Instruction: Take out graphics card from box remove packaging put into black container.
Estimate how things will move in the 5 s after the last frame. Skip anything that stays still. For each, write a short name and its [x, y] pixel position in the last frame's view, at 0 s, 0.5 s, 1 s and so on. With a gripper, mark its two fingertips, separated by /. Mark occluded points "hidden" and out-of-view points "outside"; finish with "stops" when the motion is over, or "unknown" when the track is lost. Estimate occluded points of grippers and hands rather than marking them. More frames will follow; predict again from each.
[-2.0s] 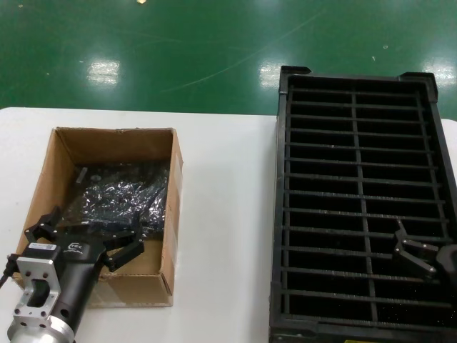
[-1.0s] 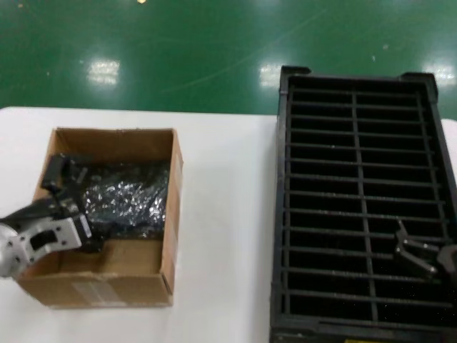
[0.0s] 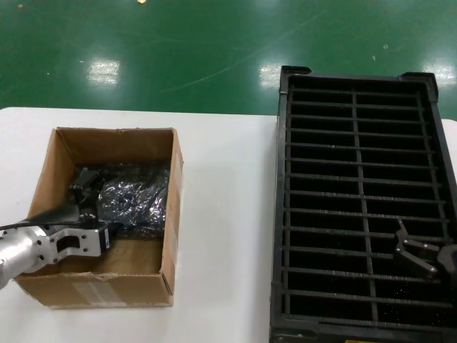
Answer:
translucent antistatic bag: [119, 198] [121, 198] [120, 197] [119, 196] [118, 186] [111, 150] [109, 146] [160, 191] [182, 202] stops
graphics card: [119, 199] [119, 199] [119, 199] [119, 198] [117, 189] [108, 154] [104, 150] [148, 194] [170, 204] stops
robot's left gripper: [112, 178]/[118, 225] [116, 190]/[119, 214] [109, 191]/[110, 200] [102, 193]/[103, 197] [93, 165]/[94, 168] [75, 136]/[77, 140] [90, 129]/[91, 134] [161, 175]/[162, 180] [174, 184]/[175, 188] stops
robot's right gripper: [401, 222]/outside [401, 222]/outside [401, 222]/outside [401, 222]/outside [401, 222]/outside [401, 222]/outside [401, 222]/outside [401, 222]/outside [400, 221]/outside [338, 195]/[415, 171] [293, 208]/[353, 167]

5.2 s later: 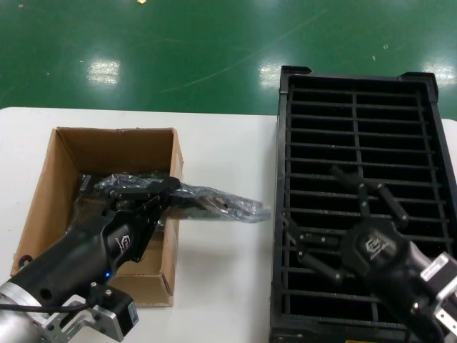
robot's right gripper: [288, 216]/[339, 174] [261, 242]/[280, 217] [260, 243]/[267, 233] [257, 217]/[260, 213] [243, 216]/[245, 212] [233, 215]/[236, 211] [226, 213]/[228, 210] [235, 217]/[238, 214] [222, 220]/[224, 217] [216, 223]/[222, 215] [202, 226]/[215, 209]

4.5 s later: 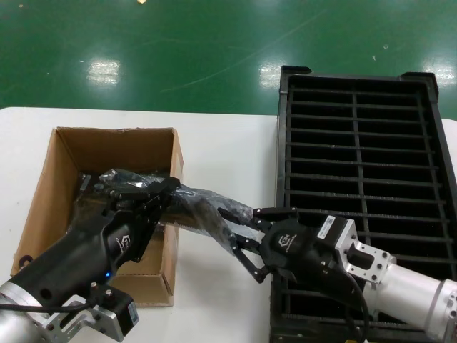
translucent antistatic bag: [180, 204] [181, 203] [183, 201] [188, 200] [193, 202] [189, 203] [186, 204] [187, 205] [188, 205] [190, 207] [192, 208]
graphics card: [171, 206] [171, 203] [171, 201] [177, 202] [181, 207] [179, 207] [180, 206] [187, 206] [193, 206] [208, 207] [228, 210]
robot's right gripper: [216, 223]/[222, 215] [202, 226]/[215, 209] [203, 209]/[214, 197] [211, 205]/[217, 198] [211, 215]/[217, 208] [207, 219]/[213, 211] [211, 214]/[220, 204] [212, 214]/[218, 207] [219, 207]/[225, 200] [236, 217]/[242, 209] [256, 221]/[262, 211]

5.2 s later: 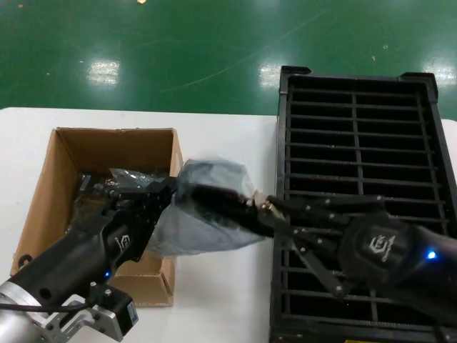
translucent antistatic bag: [193, 209] [197, 201] [201, 193] [204, 186] stops
graphics card: [236, 211] [270, 217] [305, 223] [340, 229] [343, 243] [346, 251] [348, 252] [341, 255] [331, 257] [325, 259] [325, 259]
robot's right gripper: [269, 212]/[275, 202] [305, 188]/[312, 176] [376, 203]/[381, 192] [368, 224]/[371, 213] [355, 246]/[357, 236] [353, 240]/[355, 231] [357, 241]/[358, 231] [347, 245]/[347, 236] [333, 251]/[334, 239] [323, 228]/[327, 200] [370, 146]/[416, 115]

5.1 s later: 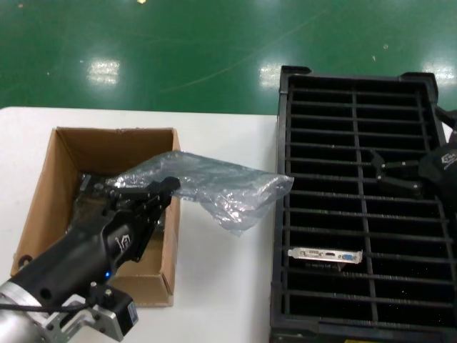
translucent antistatic bag: [204, 186] [241, 173] [240, 197] [238, 222] [231, 241] [225, 252] stops
robot's left gripper: [174, 184]/[175, 188] [195, 170]/[197, 175] [207, 180]/[211, 182] [216, 236]/[220, 238] [182, 208]/[198, 214] [115, 101]/[159, 123] [70, 91]/[145, 127] [73, 112]/[154, 146] [73, 134]/[153, 161] [68, 162]/[146, 179] [62, 197]/[138, 205]
robot's right gripper: [377, 146]/[431, 113] [375, 152]/[445, 111] [374, 154]/[448, 111] [374, 154]/[448, 111] [374, 154]/[448, 111] [374, 154]/[448, 111] [367, 158]/[441, 117] [363, 165]/[438, 129] [368, 174]/[445, 146] [379, 188]/outside [394, 209]/outside

